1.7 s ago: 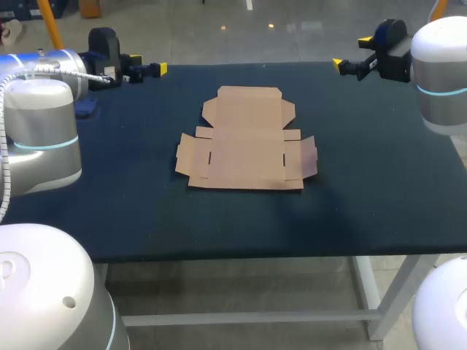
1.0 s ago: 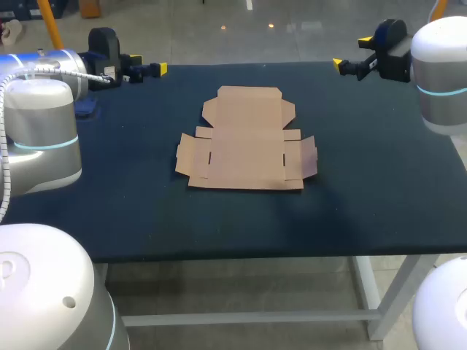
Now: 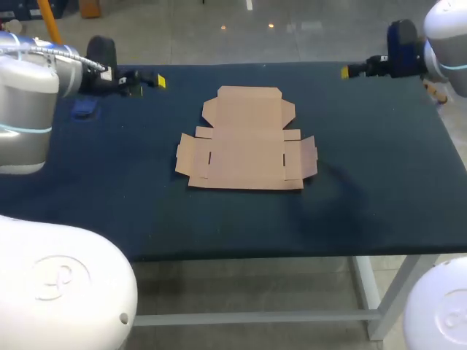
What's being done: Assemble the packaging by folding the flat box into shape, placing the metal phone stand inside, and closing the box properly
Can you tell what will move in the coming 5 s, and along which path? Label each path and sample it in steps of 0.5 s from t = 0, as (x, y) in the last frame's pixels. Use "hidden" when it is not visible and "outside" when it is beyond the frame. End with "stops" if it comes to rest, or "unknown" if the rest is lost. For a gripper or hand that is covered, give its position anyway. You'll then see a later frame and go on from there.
flat brown cardboard box: (247, 141) (247, 141) (247, 141) (247, 141) (247, 141) (247, 141) (247, 141) (248, 141) (250, 141) (242, 145) (238, 156)
robot's left gripper: (147, 86) (149, 101) (149, 103) (155, 117) (157, 133) (164, 136) (173, 141) (180, 145) (185, 150) (176, 152) (169, 163)
robot's right gripper: (359, 73) (364, 92) (365, 95) (365, 107) (370, 125) (367, 128) (363, 131) (362, 137) (362, 139) (360, 139) (358, 138)

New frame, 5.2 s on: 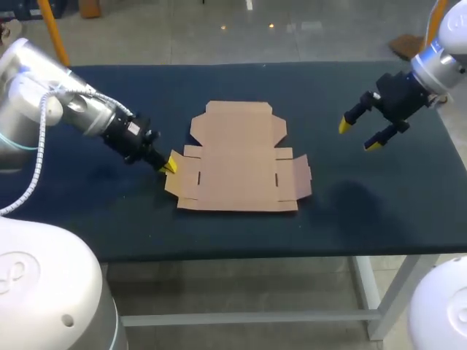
flat brown cardboard box: (238, 159) (238, 161) (238, 161) (239, 162) (241, 163) (243, 165) (242, 170) (239, 173) stops
robot's left gripper: (170, 169) (169, 163) (168, 158) (168, 158) (171, 162) (171, 169) (164, 176) (163, 177) (162, 172) (163, 175) (169, 173)

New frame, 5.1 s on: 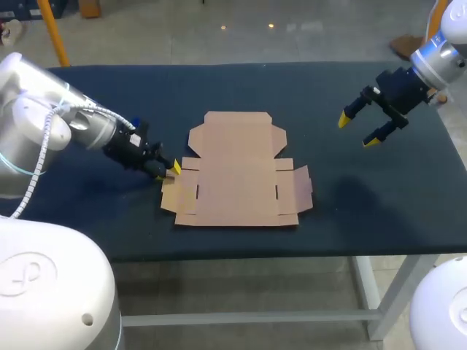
robot's left gripper: (170, 173) (169, 168) (167, 169) (166, 171) (158, 162) (145, 152) (145, 150) (145, 145) (148, 139) (152, 147) (154, 151)
robot's right gripper: (357, 134) (357, 134) (357, 134) (357, 134) (357, 134) (349, 131) (339, 141) (336, 140) (335, 138) (320, 144) (319, 147)

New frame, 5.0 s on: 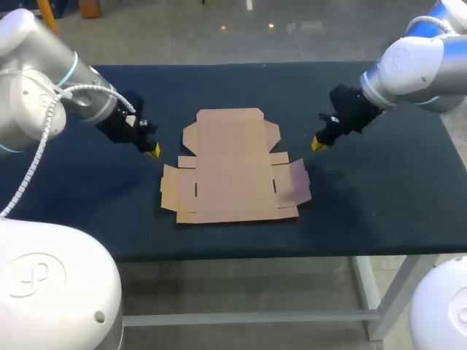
robot's left gripper: (154, 151) (160, 155) (165, 156) (166, 159) (169, 160) (171, 159) (174, 160) (176, 161) (179, 160) (181, 159) (185, 158)
robot's right gripper: (319, 147) (308, 152) (299, 152) (294, 156) (293, 157) (292, 158) (292, 158) (291, 156) (288, 154) (284, 156) (281, 154)

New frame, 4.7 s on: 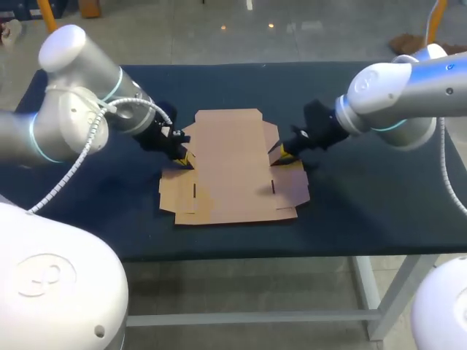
robot's left gripper: (183, 158) (187, 158) (192, 159) (196, 160) (200, 161) (201, 161) (201, 160) (194, 151) (183, 143) (177, 153) (172, 181)
robot's right gripper: (283, 154) (278, 153) (276, 154) (273, 155) (270, 154) (266, 159) (265, 159) (278, 148) (300, 144) (319, 149) (334, 177)

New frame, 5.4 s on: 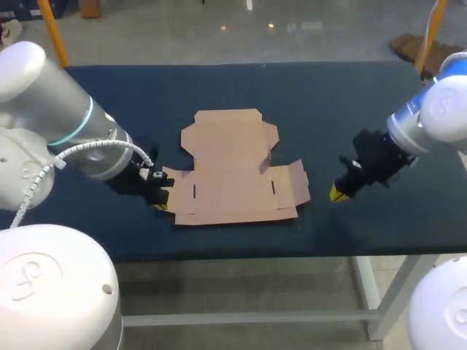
robot's left gripper: (163, 203) (154, 216) (156, 213) (154, 215) (160, 220) (165, 221) (169, 221) (170, 222) stops
robot's right gripper: (337, 197) (338, 211) (338, 214) (325, 215) (312, 213) (307, 213) (305, 215) (303, 216) (303, 216) (301, 214) (298, 212)

